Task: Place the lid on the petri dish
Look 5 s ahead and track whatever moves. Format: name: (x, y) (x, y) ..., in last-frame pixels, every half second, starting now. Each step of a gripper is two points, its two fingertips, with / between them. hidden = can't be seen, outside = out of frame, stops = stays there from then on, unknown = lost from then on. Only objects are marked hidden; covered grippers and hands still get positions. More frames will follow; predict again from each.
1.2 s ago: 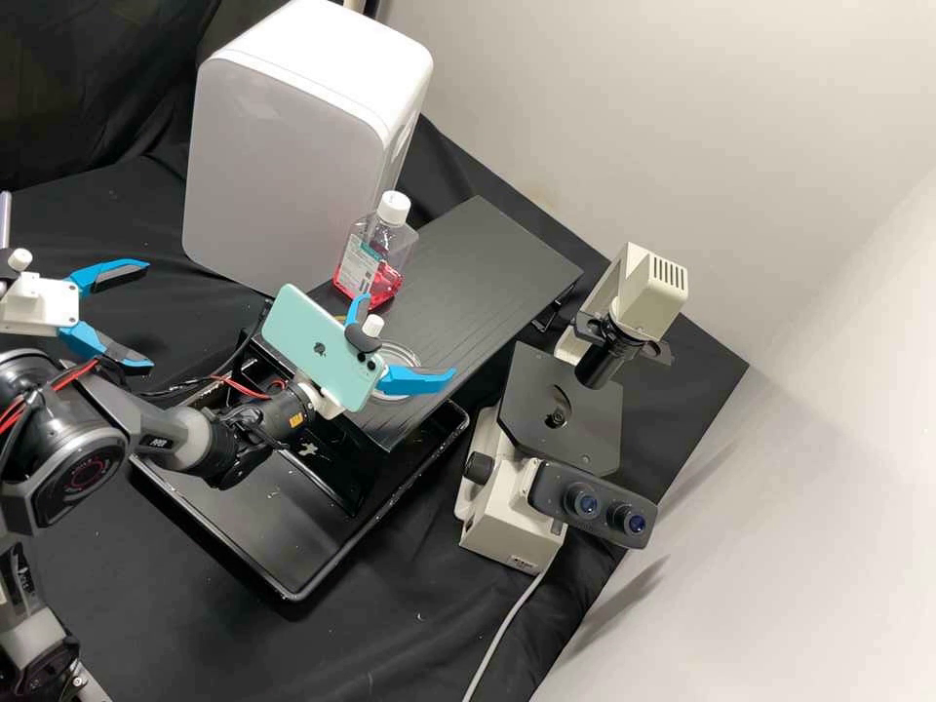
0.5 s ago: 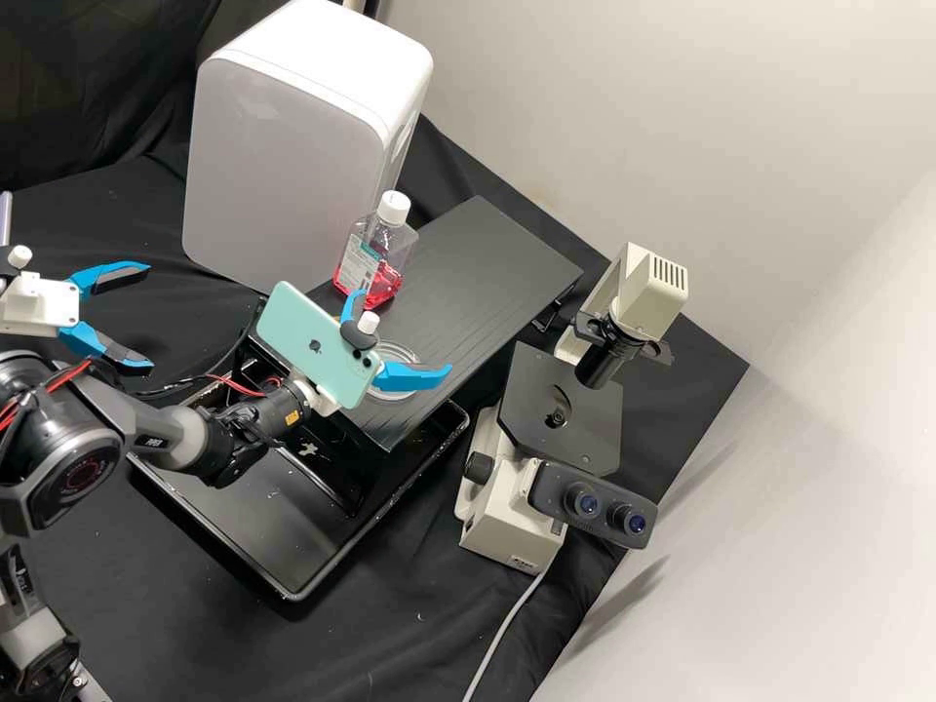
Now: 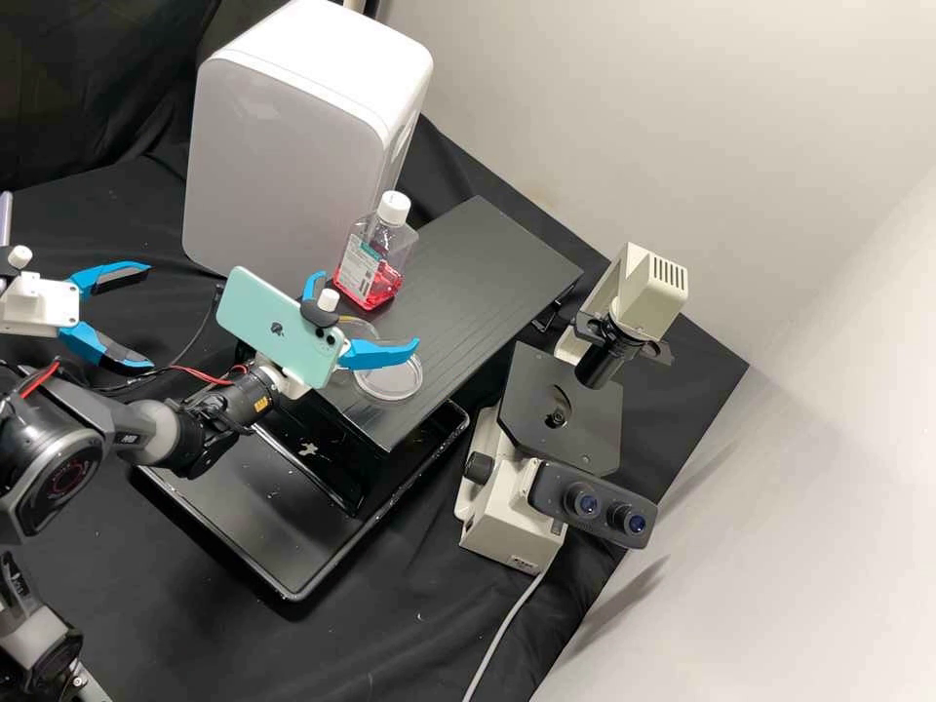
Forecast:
robot's right gripper: (414, 348)/(321, 278) (395, 351)/(300, 286) (391, 367)/(300, 302) (391, 366)/(301, 305) (398, 370)/(307, 299) (389, 382)/(300, 318) (392, 383)/(305, 319) (391, 371)/(303, 314) (381, 356)/(321, 317) (384, 358)/(324, 319) (387, 362)/(327, 322)

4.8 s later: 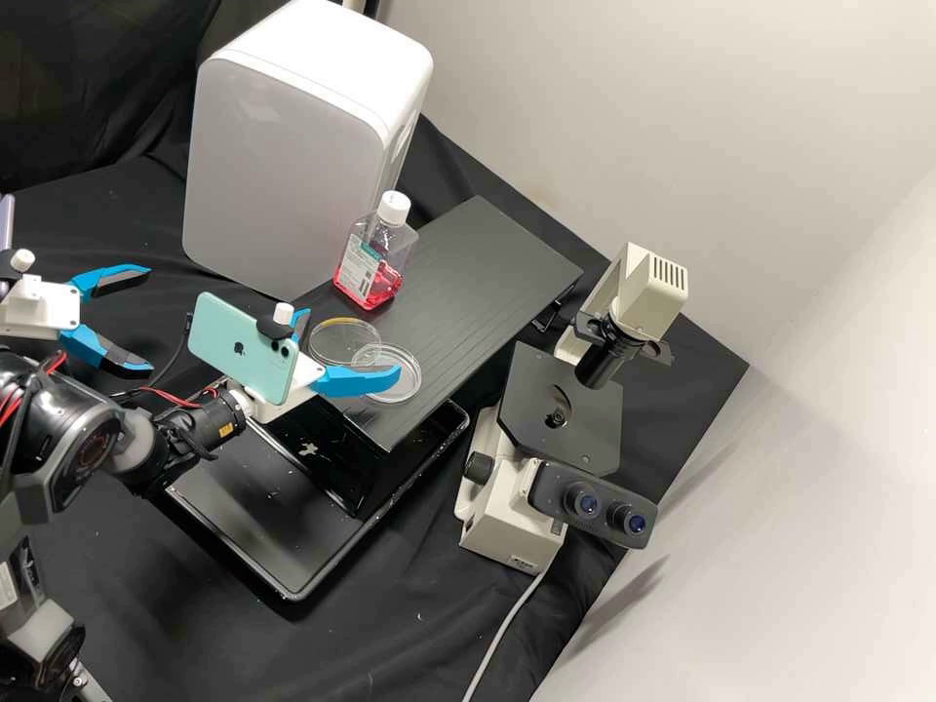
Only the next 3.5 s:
clear petri dish lid: (344, 344) (344, 344) (345, 344) (352, 346) (358, 350) (360, 353) (372, 363) (382, 370)
robot's right gripper: (393, 374)/(306, 315) (381, 356)/(321, 317) (383, 357)/(323, 318) (387, 362)/(327, 322) (397, 376)/(339, 330) (412, 399)/(358, 344) (405, 393)/(350, 337) (410, 411)/(330, 330)

